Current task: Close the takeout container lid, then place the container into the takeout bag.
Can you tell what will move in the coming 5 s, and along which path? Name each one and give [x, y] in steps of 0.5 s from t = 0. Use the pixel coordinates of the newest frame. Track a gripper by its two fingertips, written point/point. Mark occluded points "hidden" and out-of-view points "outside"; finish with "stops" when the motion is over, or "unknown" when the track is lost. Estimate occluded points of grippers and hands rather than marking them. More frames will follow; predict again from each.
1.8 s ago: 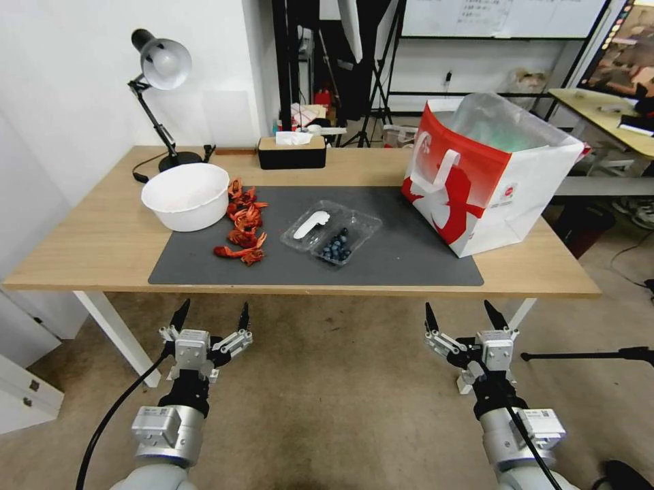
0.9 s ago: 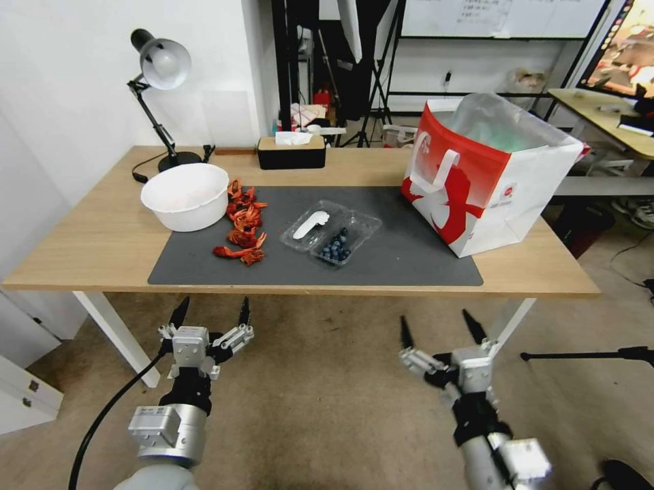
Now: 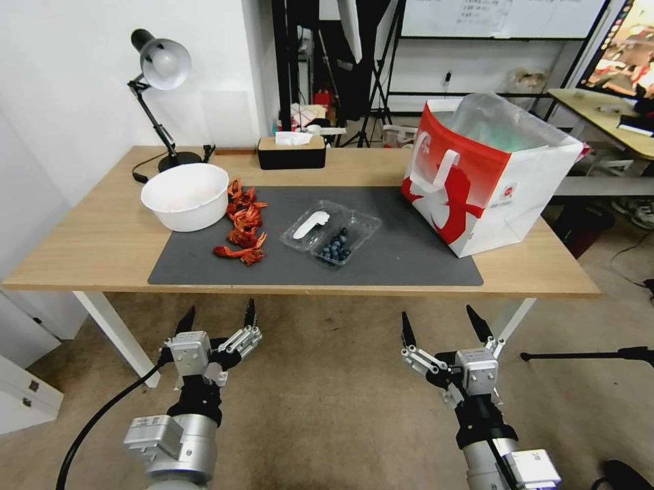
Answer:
robot's left gripper: [197, 307]/[253, 300] [198, 308]/[252, 301] [187, 313]/[241, 304] [182, 316]/[236, 307] [186, 318]/[239, 308] [184, 321]/[237, 311] [186, 324]/[239, 313] [186, 327]/[239, 316] [186, 326]/[239, 316] [186, 324]/[240, 315] [196, 322]/[249, 315]
robot's right gripper: [466, 307]/[404, 313] [444, 290]/[390, 295] [384, 268]/[338, 282] [362, 254]/[320, 270] [369, 256]/[328, 270] [371, 252]/[331, 265] [383, 251]/[342, 262] [399, 250]/[358, 259] [408, 252]/[366, 261] [434, 261]/[384, 267] [465, 314]/[410, 317]

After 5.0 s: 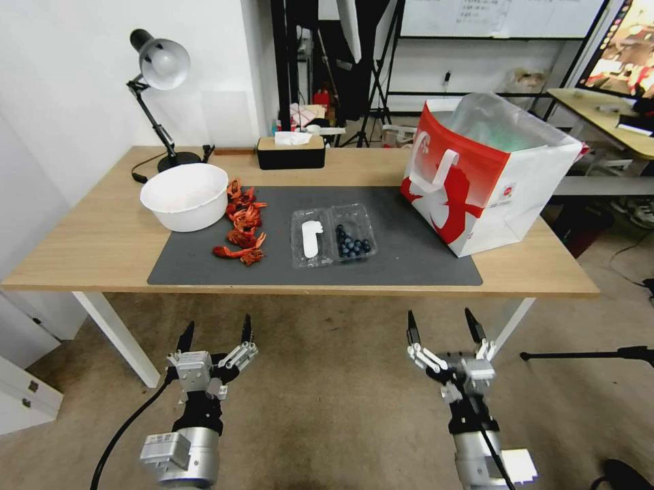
robot's left gripper: [196, 322]/[249, 315] [222, 321]/[268, 311] [268, 295]/[299, 270] [323, 282]/[347, 252] [340, 268]/[367, 240] [336, 270]/[363, 242] [327, 267]/[352, 238] [327, 265]/[351, 236] [327, 267]/[351, 237] [323, 263]/[344, 233] [321, 242]/[350, 222]
robot's right gripper: [465, 314]/[410, 317] [463, 322]/[408, 325] [448, 320]/[395, 327] [447, 330]/[394, 335] [452, 334]/[398, 339] [452, 335]/[398, 340] [451, 339]/[398, 343] [451, 339]/[398, 343] [450, 341]/[397, 346] [448, 344]/[395, 349] [448, 345]/[394, 350]

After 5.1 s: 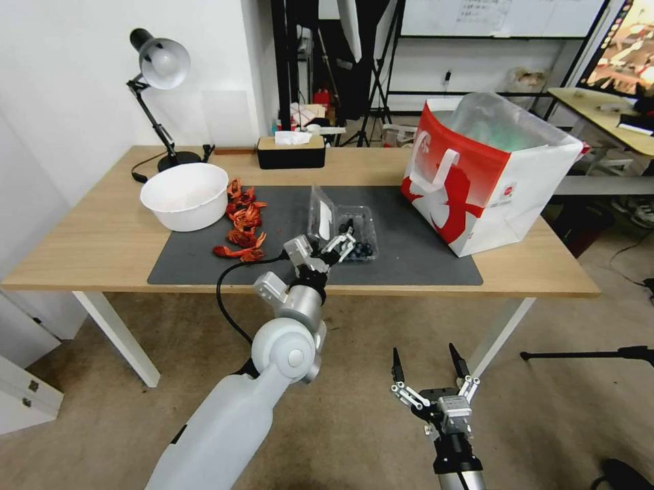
clear plastic takeout container with blueberries: [343, 228] [355, 229] [359, 229] stops
robot's left gripper: [321, 238]/[352, 220] [341, 228]/[377, 217] [383, 233]/[421, 226] [376, 243]/[400, 232] [376, 237]/[382, 234] [375, 237]/[375, 237] [367, 237]/[367, 237] [366, 239]/[366, 239] stops
robot's right gripper: [448, 345]/[395, 350] [455, 344]/[400, 349] [456, 342]/[401, 347] [460, 332]/[404, 336] [482, 286]/[437, 280] [461, 249]/[445, 222] [431, 226]/[410, 201] [405, 229]/[378, 209] [392, 234]/[363, 218] [383, 237]/[355, 222] [373, 236]/[360, 228]

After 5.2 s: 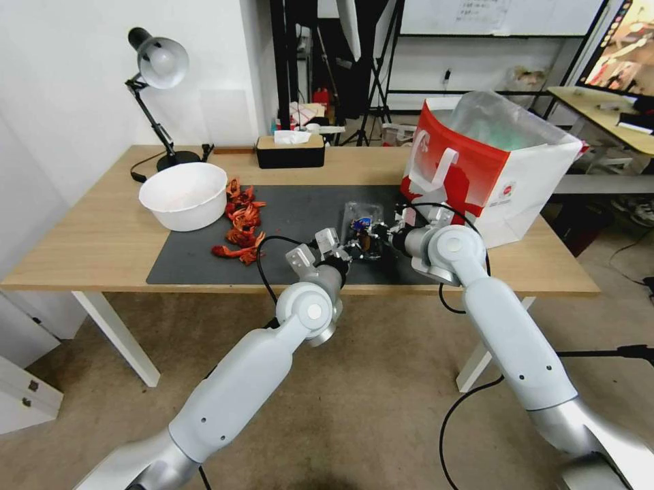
clear plastic takeout container with blueberries: [363, 231] [365, 231] [365, 230] [389, 181] [413, 132] [437, 84] [516, 59] hidden hidden hidden hidden
robot's left gripper: [361, 237]/[361, 237] [356, 238]/[356, 238] [349, 243]/[349, 243] [326, 253]/[326, 253] [271, 282]/[285, 280] [225, 301]/[265, 300] [221, 311]/[264, 311] [220, 307]/[264, 307] [219, 302]/[263, 302] [225, 303]/[268, 303] [220, 298]/[264, 298]
robot's right gripper: [369, 235]/[362, 231] [370, 231]/[370, 231] [369, 229]/[369, 228] [366, 226]/[366, 226] [380, 191]/[380, 191] [463, 64]/[463, 64] [557, 46]/[556, 46] [527, 91]/[512, 87] [533, 94]/[492, 84] [488, 144]/[438, 152] [489, 248]/[437, 251]

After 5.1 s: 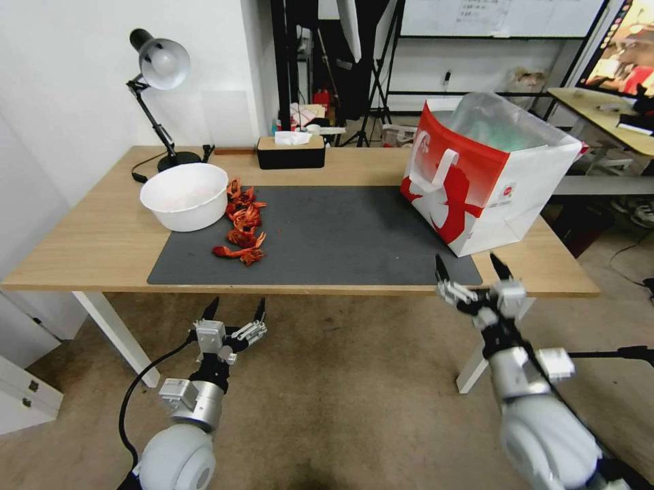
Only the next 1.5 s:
robot's right gripper: [491, 261]/[439, 263] [490, 319]/[438, 317] stops

